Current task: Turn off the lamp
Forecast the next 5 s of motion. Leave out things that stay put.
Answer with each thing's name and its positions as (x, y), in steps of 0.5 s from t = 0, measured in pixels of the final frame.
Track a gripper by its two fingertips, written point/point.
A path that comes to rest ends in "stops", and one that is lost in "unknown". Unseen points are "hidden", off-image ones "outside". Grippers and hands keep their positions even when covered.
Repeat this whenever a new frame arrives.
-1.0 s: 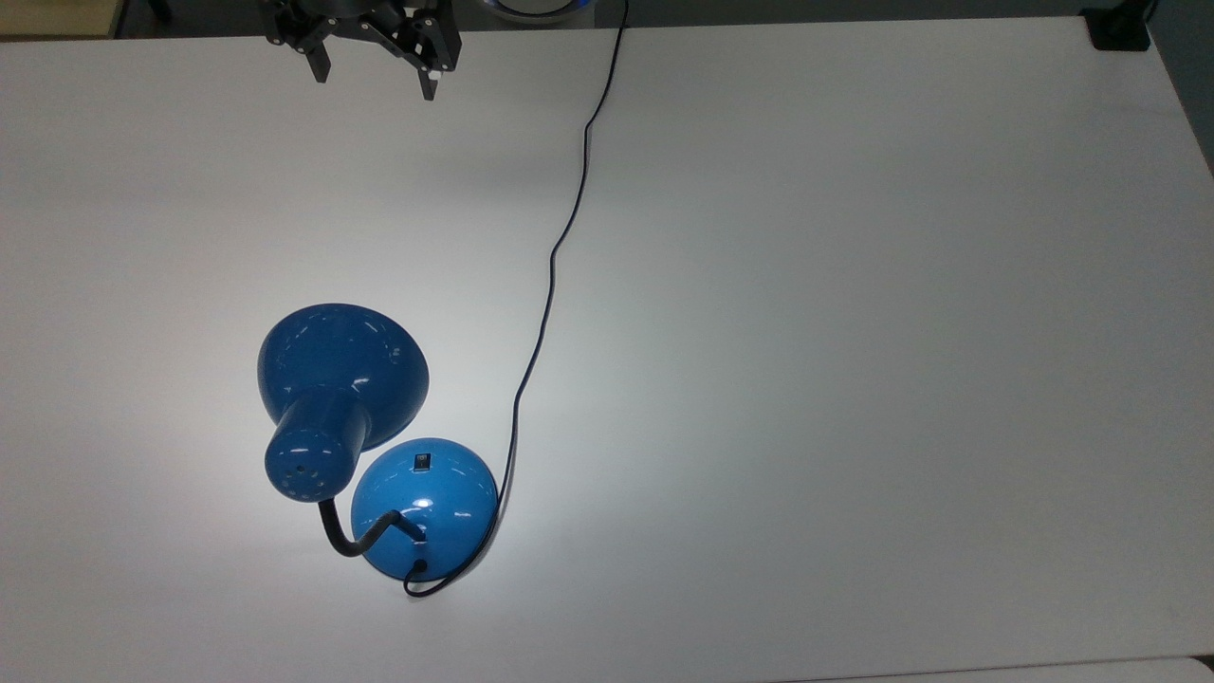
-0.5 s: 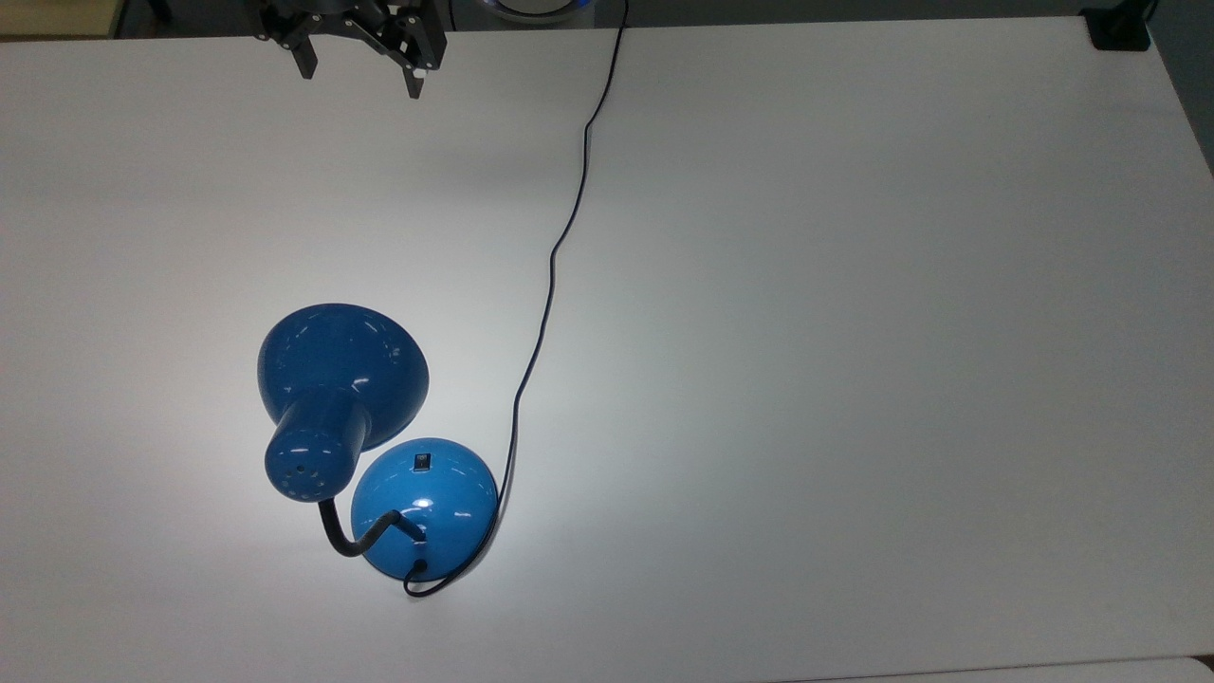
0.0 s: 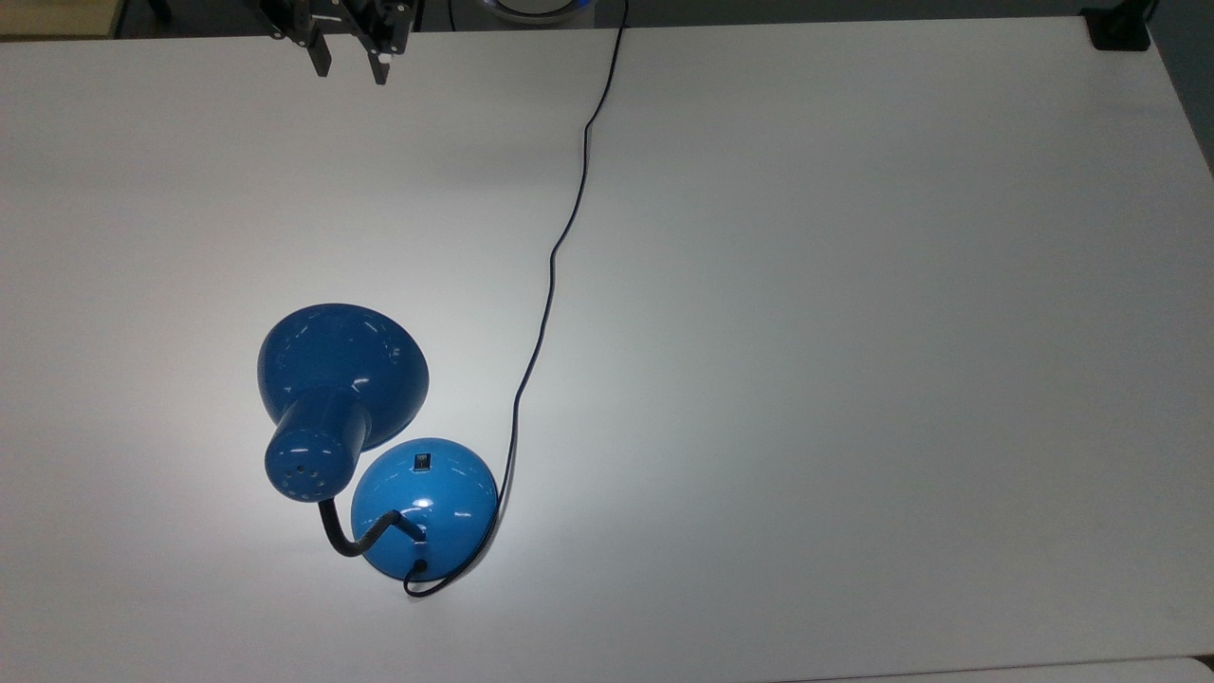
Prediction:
gripper: (328, 74)/(387, 81) (368, 98)/(369, 98) (372, 273)/(372, 273) (388, 384)/(389, 385) (412, 440)/(413, 440) (433, 454)/(434, 454) (433, 454)/(434, 454) (435, 454)/(436, 454) (441, 416)/(442, 416) (435, 207)/(452, 207) (373, 71)/(466, 74)

